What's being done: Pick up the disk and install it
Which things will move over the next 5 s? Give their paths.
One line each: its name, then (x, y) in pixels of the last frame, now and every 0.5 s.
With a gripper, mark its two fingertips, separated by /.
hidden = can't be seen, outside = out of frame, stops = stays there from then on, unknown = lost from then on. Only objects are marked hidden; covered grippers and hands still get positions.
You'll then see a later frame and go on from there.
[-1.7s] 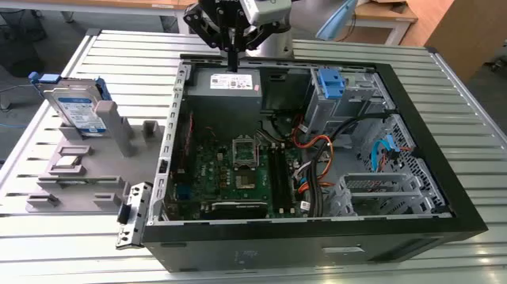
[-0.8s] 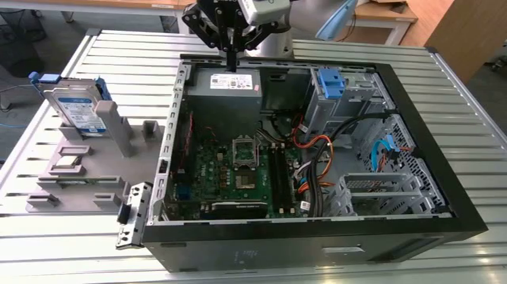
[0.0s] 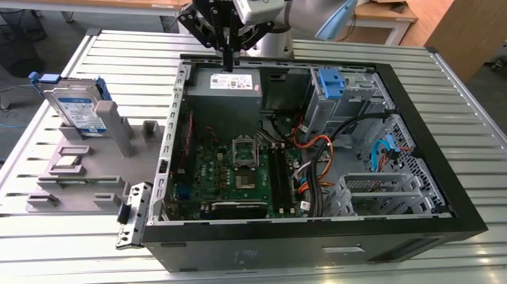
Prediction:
gripper: (229, 71)/(229, 71) (229, 71)/(228, 71) (229, 71)/(228, 71) (227, 71)/(227, 71) (224, 71)/(224, 71) (219, 71)/(219, 71) (217, 71)/(217, 71) (213, 71)/(213, 71) (208, 71)/(208, 71) (203, 71)/(203, 71) (200, 71)/(200, 71)

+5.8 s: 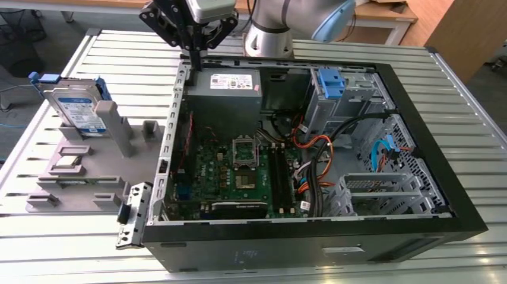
gripper: (199, 71)/(199, 71) (198, 71)/(198, 71) (197, 71)/(197, 71) (196, 71)/(196, 71) (195, 71)/(195, 71) (192, 71)/(192, 71) (188, 71)/(188, 71) (186, 71)/(186, 71) (182, 71)/(182, 71) stops

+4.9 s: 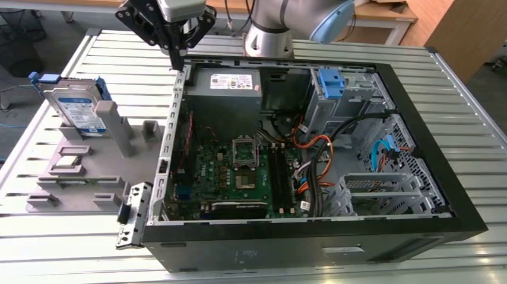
gripper: (180, 71)/(180, 71) (179, 71)/(179, 71) (178, 71)/(178, 71) (178, 71)/(178, 71) (177, 71)/(177, 71) (174, 71)/(174, 71) (174, 71)/(174, 71) (173, 71)/(173, 71) (172, 71)/(172, 71) (169, 71)/(169, 71) (165, 71)/(165, 71)

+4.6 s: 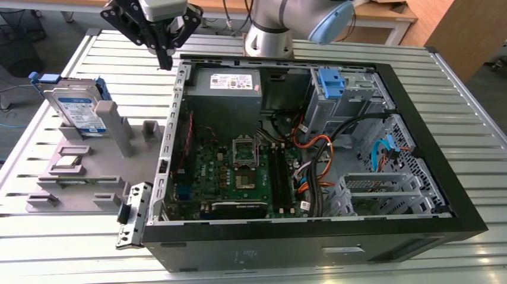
gripper: (168, 71)/(168, 71) (164, 71)/(164, 71) (159, 71)/(159, 71) (155, 71)/(155, 71) (152, 71)/(152, 71) (151, 71)/(151, 71) (151, 71)/(150, 71) stops

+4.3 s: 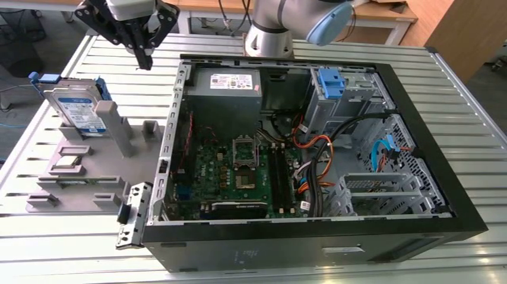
gripper: (148, 71)/(148, 71) (147, 71)/(147, 71) (146, 71)/(146, 71) (144, 71)/(144, 71) (140, 71)/(140, 71) (136, 72)/(136, 72) (131, 72)/(131, 72) (124, 73)/(124, 73) (116, 73)/(116, 73) (108, 74)/(107, 74) (99, 74)/(99, 74)

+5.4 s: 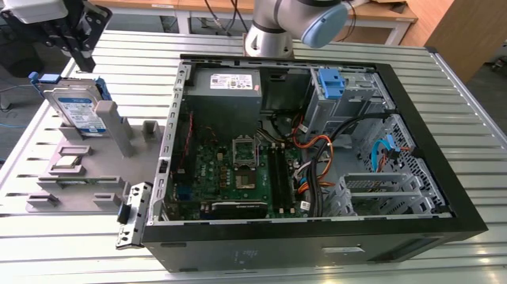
gripper: (91, 75)/(91, 75) (82, 76)/(81, 76) (72, 77)/(72, 77) (66, 77)/(66, 77) (65, 77)/(65, 77) (64, 77)/(64, 77) (63, 77)/(63, 77) (63, 77)/(63, 77) (62, 78)/(62, 78) (58, 78)/(58, 78) (56, 79)/(55, 79)

